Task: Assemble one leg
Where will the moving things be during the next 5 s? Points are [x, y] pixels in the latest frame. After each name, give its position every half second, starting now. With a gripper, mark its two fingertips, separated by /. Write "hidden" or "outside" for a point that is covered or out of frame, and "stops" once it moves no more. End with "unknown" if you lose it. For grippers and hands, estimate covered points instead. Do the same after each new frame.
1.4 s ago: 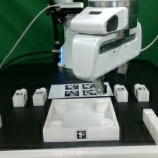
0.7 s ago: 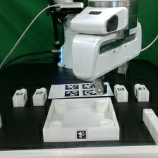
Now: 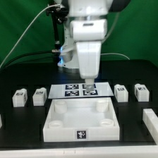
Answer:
white square tabletop: [81, 119] [82, 121] [83, 122] [83, 123] [87, 124] [97, 127] [112, 131] [116, 131] stops
gripper: [93, 88]/[94, 80] [84, 110]/[81, 100] [83, 112]/[82, 103] [83, 108]/[82, 107] [82, 108]/[82, 107] [94, 112]/[94, 111] [108, 115]/[107, 114] [111, 115]/[111, 114] [111, 119]/[108, 111] [112, 121]/[108, 109] [110, 116]/[109, 105]

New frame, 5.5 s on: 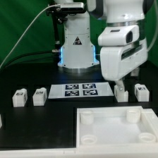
white table leg with tags: [142, 93] [142, 93] [142, 93] [142, 93] [142, 93] [142, 93] [142, 93] [143, 93] [143, 92] [140, 80] [143, 58]
gripper: [127, 89]/[138, 82] [132, 86]/[153, 81] [139, 87]/outside [137, 87]/outside [135, 88]/outside [134, 90]/[156, 90] [133, 93]/[154, 92] [139, 93]/[148, 92] [139, 93]/[148, 92] [135, 79]/[145, 77] [137, 57]/[149, 55]

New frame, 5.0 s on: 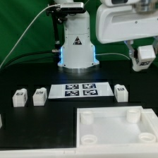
white table leg with tags: [143, 58] [137, 73] [131, 73] [130, 79] [140, 93] [150, 106] [152, 110] [150, 113] [146, 118] [148, 122] [148, 121]
gripper: [137, 57]/[149, 55] [128, 71]/[140, 69] [123, 70]/[136, 69] [121, 74]/[134, 73] [131, 91]/[145, 88] [144, 101]/outside [145, 104]/outside [140, 109]/[155, 106] [137, 114]/[151, 111] [139, 117]/[153, 115] [130, 120]/outside

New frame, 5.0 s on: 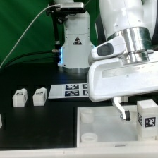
gripper: [130, 120]/outside [130, 120]/outside [129, 109]/outside [128, 115]/outside [138, 114]/outside [140, 115]/[157, 112] [141, 112]/[155, 116] [149, 111]/[156, 117] [139, 111]/outside [132, 116]/outside [141, 115]/outside

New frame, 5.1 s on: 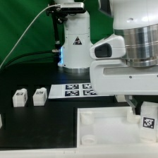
white table leg with tags: [149, 123] [149, 124] [148, 125] [149, 125] [149, 125] [149, 125] [148, 125] [147, 125] stops
gripper: [141, 114]/outside [143, 113]/[154, 119] [144, 113]/[149, 119] [135, 113]/outside [134, 117]/outside [142, 115]/outside [145, 115]/[157, 119] [144, 115]/[153, 120] [135, 115]/outside [130, 121]/outside [136, 121]/[157, 118]

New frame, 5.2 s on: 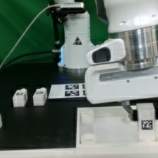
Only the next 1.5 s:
gripper: [139, 120]/[155, 119] [139, 118]/[152, 121] [145, 115]/[148, 122] [147, 115]/[144, 122]

